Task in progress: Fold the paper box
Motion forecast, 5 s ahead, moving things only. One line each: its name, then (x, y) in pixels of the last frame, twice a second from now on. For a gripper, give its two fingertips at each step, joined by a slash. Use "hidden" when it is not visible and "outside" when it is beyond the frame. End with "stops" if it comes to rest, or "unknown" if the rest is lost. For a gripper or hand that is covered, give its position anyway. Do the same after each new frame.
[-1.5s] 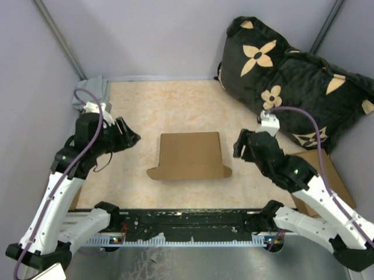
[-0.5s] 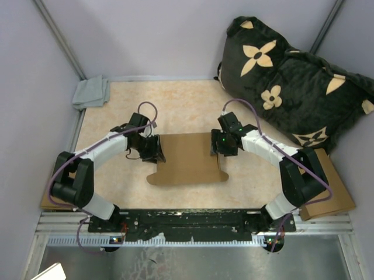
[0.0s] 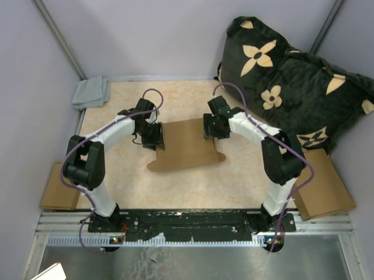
brown cardboard box: (186, 145) (184, 135) (181, 125) (180, 118) (180, 118) (180, 118) (180, 119) (181, 120) stops
robot's left gripper: (158, 150)/(165, 148) (154, 119)/(162, 117) (145, 104)/(159, 100) (141, 131)/(152, 126) (137, 128)/(151, 125) (142, 128)/(155, 126) (147, 132)/(160, 130) (151, 135)/(161, 134) (152, 134)/(160, 133) (153, 135)/(161, 134) (149, 140)/(159, 138)
robot's right gripper: (205, 138)/(217, 138) (199, 116)/(211, 115) (198, 106)/(212, 106) (197, 138)/(216, 138) (196, 136)/(214, 137) (194, 130)/(212, 131) (194, 133)/(211, 133) (192, 135)/(207, 135) (193, 137)/(209, 137) (194, 138)/(211, 139) (195, 143)/(212, 144)

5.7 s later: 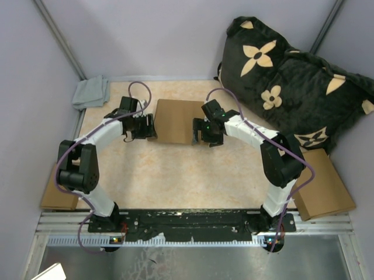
robot's left gripper: (146, 137)/(157, 136) (147, 132)/(157, 131) (151, 133)/(159, 132) (154, 136)/(158, 135) (154, 136)/(159, 135) (155, 139)/(160, 138) (156, 140)/(162, 139) (154, 143)/(162, 141) (154, 147)/(162, 145) (156, 144)/(162, 143) (158, 142)/(163, 140)

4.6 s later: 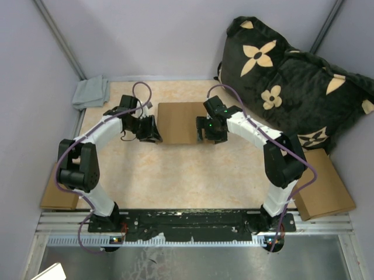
robot's left gripper: (157, 141)/(162, 140) (158, 143)/(163, 141) (159, 143)/(164, 142) (159, 144)/(164, 143) (157, 145)/(163, 143) (151, 136)/(158, 135) (151, 135)/(161, 134) (155, 129)/(164, 127) (157, 128)/(165, 126) (154, 130)/(162, 127) (151, 132)/(162, 129)
robot's right gripper: (198, 143)/(214, 142) (199, 143)/(215, 143) (200, 141)/(216, 141) (201, 141)/(216, 141) (201, 144)/(216, 143) (197, 116)/(214, 113) (203, 139)/(221, 138) (201, 142)/(215, 145) (202, 141)/(209, 143) (203, 128)/(210, 131) (205, 119)/(220, 121)

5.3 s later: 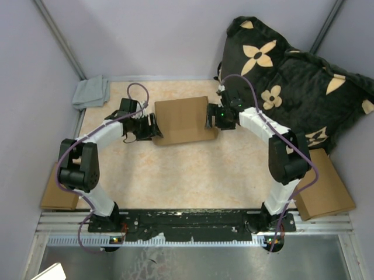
robot's left gripper: (152, 139)/(162, 136) (153, 136)/(163, 134) (155, 136)/(165, 134) (157, 141)/(165, 139) (159, 143)/(166, 141) (159, 142)/(166, 140) stops
robot's right gripper: (206, 128)/(221, 128) (203, 130)/(217, 130) (203, 134)/(215, 134) (203, 139)/(214, 139) (205, 138)/(215, 138) stops

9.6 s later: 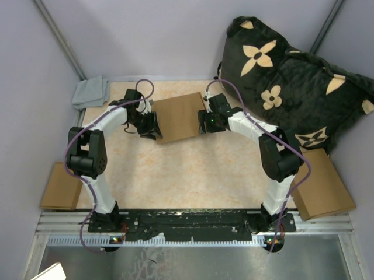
brown cardboard box: (179, 118) (179, 118) (179, 118) (179, 118) (179, 118) (179, 117) (179, 119) (181, 133) (182, 138) (182, 138) (176, 131)
robot's left gripper: (156, 139)/(162, 137) (155, 136)/(162, 134) (151, 128)/(159, 126) (158, 93)/(164, 90) (159, 89)/(164, 85) (165, 95)/(168, 93) (171, 100)/(171, 100) (175, 112)/(175, 112) (176, 104)/(178, 102) (185, 109)/(186, 108) (189, 111)/(189, 110)
robot's right gripper: (200, 132)/(212, 131) (199, 133)/(212, 131) (202, 129)/(216, 126) (191, 136)/(191, 136) (180, 147)/(180, 147) (172, 141)/(172, 141) (169, 140)/(169, 140) (167, 153)/(167, 153) (198, 153)/(198, 153) (213, 165)/(213, 165) (202, 145)/(202, 145)

